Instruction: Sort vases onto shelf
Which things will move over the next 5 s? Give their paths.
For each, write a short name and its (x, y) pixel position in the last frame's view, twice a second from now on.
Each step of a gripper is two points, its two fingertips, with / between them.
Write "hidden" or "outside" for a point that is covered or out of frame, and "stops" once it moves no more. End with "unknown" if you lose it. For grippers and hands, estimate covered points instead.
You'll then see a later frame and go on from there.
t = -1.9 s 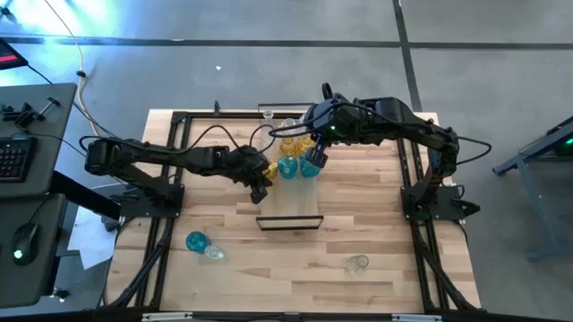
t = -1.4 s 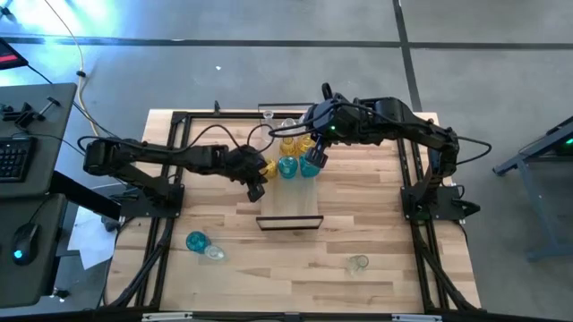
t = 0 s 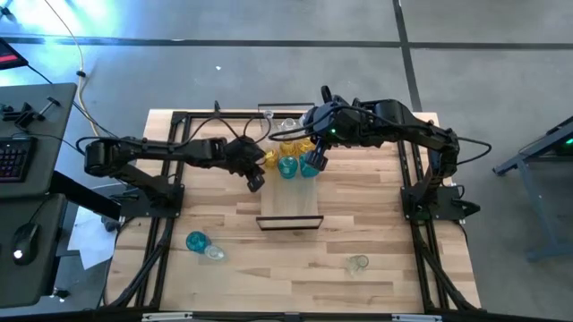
robot's left gripper: (264, 172)/(264, 172) (270, 170)/(270, 170) (269, 163)/(269, 163) (271, 168)/(271, 168) (271, 165)/(271, 165) (270, 162)/(270, 162) (270, 159)/(270, 159) (273, 182)/(273, 182) (244, 158)/(244, 159) (223, 158)/(224, 161) (223, 162)/(223, 165)
robot's right gripper: (306, 133)/(306, 133) (306, 133)/(306, 133) (306, 136)/(306, 136) (306, 136)/(306, 136) (306, 136)/(306, 136) (306, 136)/(306, 136) (306, 136)/(306, 136) (309, 138)/(309, 138) (328, 117)/(328, 116) (335, 105)/(342, 93) (337, 103)/(344, 88)

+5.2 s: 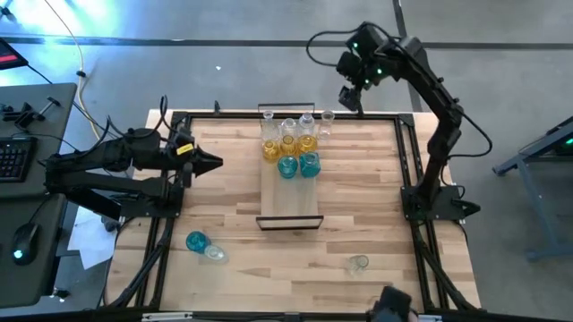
robot's right gripper: (340, 97)/(347, 82) (331, 87)/(338, 75) (330, 106)/(335, 96) (327, 111)/(333, 100) (322, 106)/(329, 95) (320, 104)/(328, 95) (320, 104)/(328, 95) (324, 112)/(332, 102) (321, 122)/(328, 112) (323, 125)/(330, 116) (326, 126)/(331, 118)

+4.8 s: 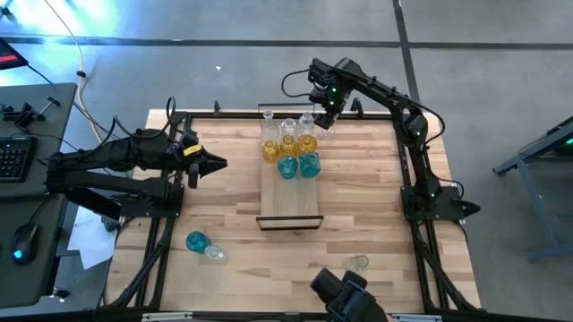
tall clear glass vase: (326, 126) (326, 126) (329, 128) (331, 124) (332, 120) (336, 117) (339, 129) (331, 159) (318, 178) (310, 189) (308, 188)
robot's right gripper: (325, 127)/(332, 117) (328, 124)/(330, 120) (333, 124)/(334, 124) (336, 122)/(336, 122) (343, 112)/(343, 112) (349, 110)/(349, 110) (359, 120)/(359, 120) (345, 164)/(345, 164) (323, 181)/(323, 181) (316, 186)/(316, 186) (314, 179)/(314, 179)

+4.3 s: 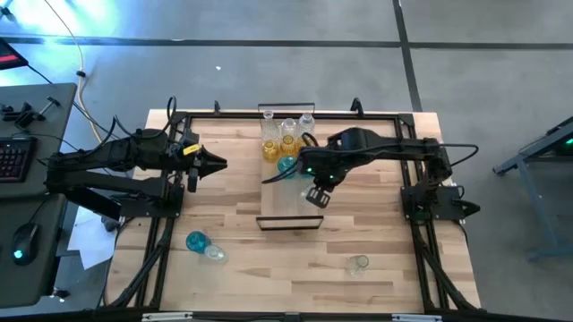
robot's left gripper: (227, 162)/(227, 165) (227, 162)/(227, 165) (227, 162)/(227, 165) (227, 162)/(227, 165) (227, 162)/(227, 165) (227, 162)/(227, 165) (227, 162)/(227, 165) (227, 162)/(227, 165) (226, 170)/(226, 174) (201, 211)/(199, 215) (194, 211)/(195, 223)
robot's right gripper: (320, 184)/(320, 184) (315, 181)/(315, 181) (312, 184)/(312, 184) (312, 184)/(312, 184) (310, 182)/(310, 182) (310, 184)/(310, 184) (308, 188)/(308, 187) (305, 186)/(307, 177) (303, 179)/(306, 169) (312, 169)/(318, 159) (314, 161)/(320, 150)

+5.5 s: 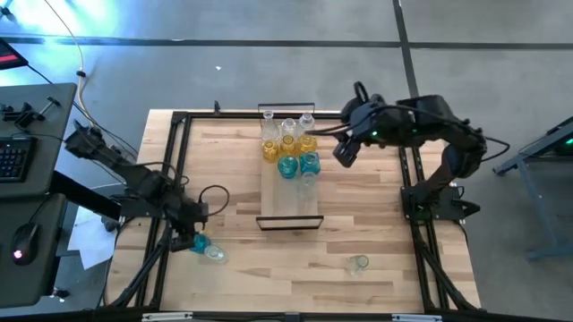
round teal glass vase: (198, 242) (198, 242) (200, 241) (204, 239) stops
robot's left gripper: (194, 235)/(193, 247) (194, 235)/(193, 249) (201, 228)/(202, 242) (201, 227)/(203, 239) (201, 229)/(202, 239) (201, 226)/(202, 242) (201, 222)/(204, 237) (201, 219)/(204, 233) (202, 222)/(205, 237) stops
robot's right gripper: (332, 135)/(340, 124) (336, 134)/(343, 123) (335, 138)/(342, 126) (335, 138)/(342, 127) (335, 139)/(342, 128) (334, 140)/(342, 129) (334, 144)/(341, 132) stops

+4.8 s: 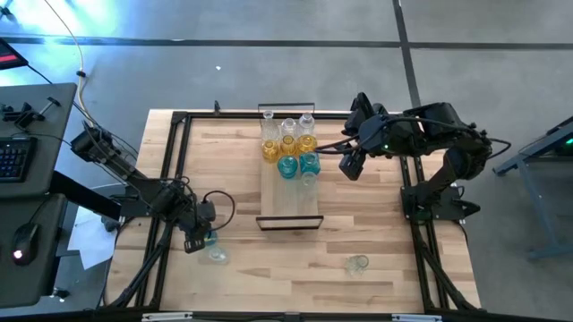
round teal glass vase: (206, 235) (206, 235) (204, 231) (212, 216) (227, 190) (241, 175) (251, 167) (257, 170) (264, 171) stops
robot's left gripper: (201, 227)/(202, 234) (202, 227)/(203, 234) (199, 221)/(201, 228) (207, 207)/(209, 214) (220, 184)/(223, 191) (233, 168)/(236, 174) (246, 156)/(249, 162) (252, 164)/(255, 170) (257, 164)/(260, 170) stops

